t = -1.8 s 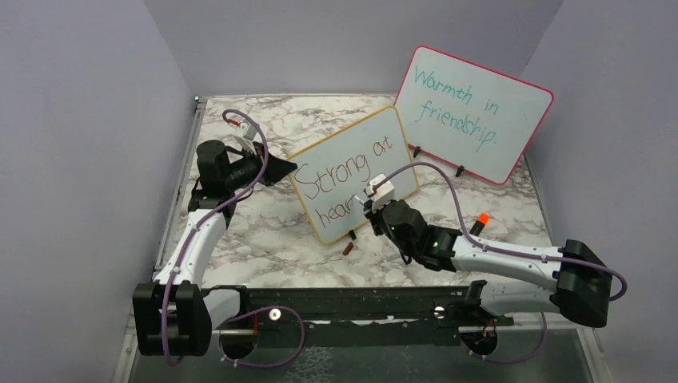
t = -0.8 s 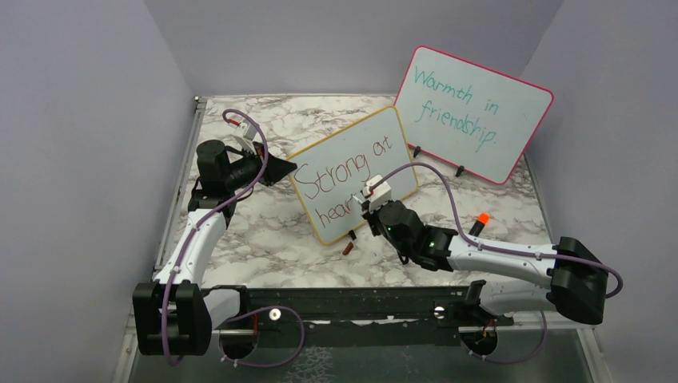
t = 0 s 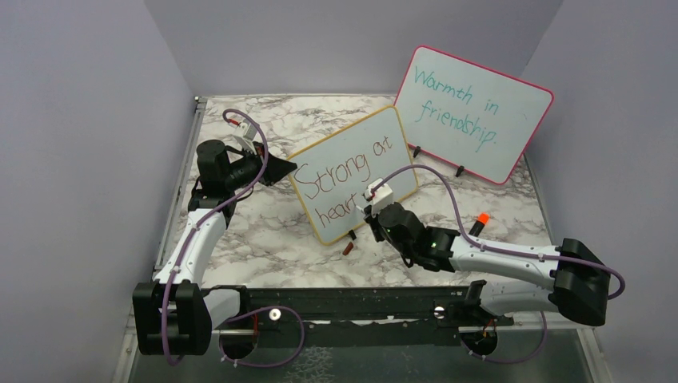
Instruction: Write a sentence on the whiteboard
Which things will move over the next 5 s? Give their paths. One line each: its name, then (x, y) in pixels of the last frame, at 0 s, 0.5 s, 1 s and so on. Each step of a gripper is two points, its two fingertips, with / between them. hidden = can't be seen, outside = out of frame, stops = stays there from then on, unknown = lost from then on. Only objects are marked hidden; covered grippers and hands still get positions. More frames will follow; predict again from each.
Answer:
white marker pen: (368, 213) (371, 213) (375, 210) (378, 207) (380, 204) stops
robot's right gripper: (367, 215)/(370, 213) (371, 215)/(374, 214) (374, 210)/(377, 209) (382, 206)/(385, 205) (381, 201)/(384, 200) (381, 202)/(384, 200) (379, 201)/(382, 200) (377, 203)/(380, 202) (378, 209)/(381, 207) (382, 208)/(384, 207) (382, 203)/(384, 201)

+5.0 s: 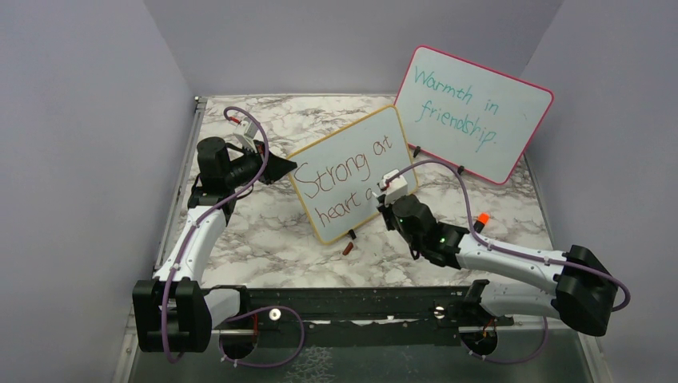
yellow-framed whiteboard: (356, 175) (356, 175) (356, 175) (356, 175) (353, 173) (344, 166) (338, 165) stops
robot's left gripper: (294, 162)/(294, 162) (294, 163)/(294, 163) (294, 163)/(294, 163) (294, 163)/(294, 163) (292, 164)/(292, 164) (282, 160)/(282, 160) (265, 163)/(275, 164) (276, 189)/(286, 186) (289, 197)/(297, 195) (284, 191)/(288, 190) (283, 190)/(287, 189)

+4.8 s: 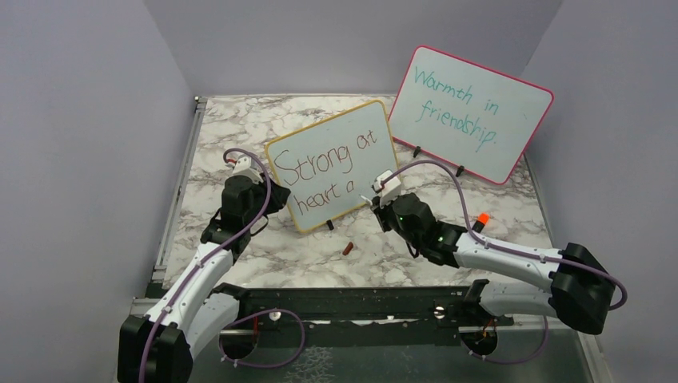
white marker pen: (374, 205) (369, 201) (367, 197) (366, 191) (365, 187) (363, 187) (365, 191) (367, 194) (368, 192) stops
robot's right gripper: (372, 205)/(375, 203) (366, 201)/(369, 199) (365, 200)/(367, 198) (364, 189)/(367, 187) (364, 187)/(367, 185) (364, 187)/(366, 185) (366, 193)/(368, 191) (369, 200)/(372, 198) (371, 198)/(374, 196) (370, 193)/(372, 191) (368, 189)/(371, 188)

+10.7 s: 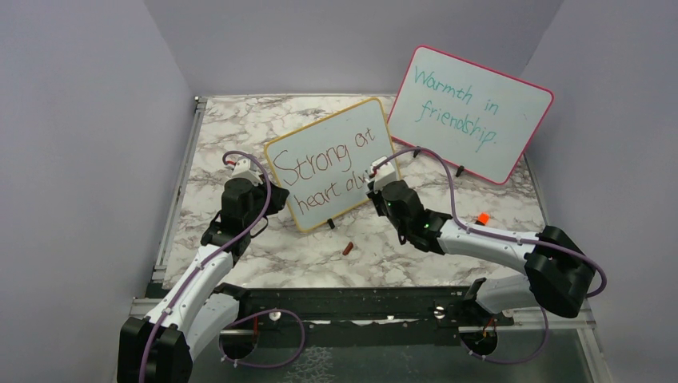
robot's left gripper: (283, 190)/(286, 190) (283, 190)/(286, 190) (283, 190)/(286, 190) (283, 190)/(286, 190) (283, 190)/(285, 190) (283, 190)/(285, 190) (282, 190)/(284, 189) (268, 183)/(278, 181) (262, 139)/(275, 141) (286, 123)/(297, 127) (307, 134)/(308, 134)

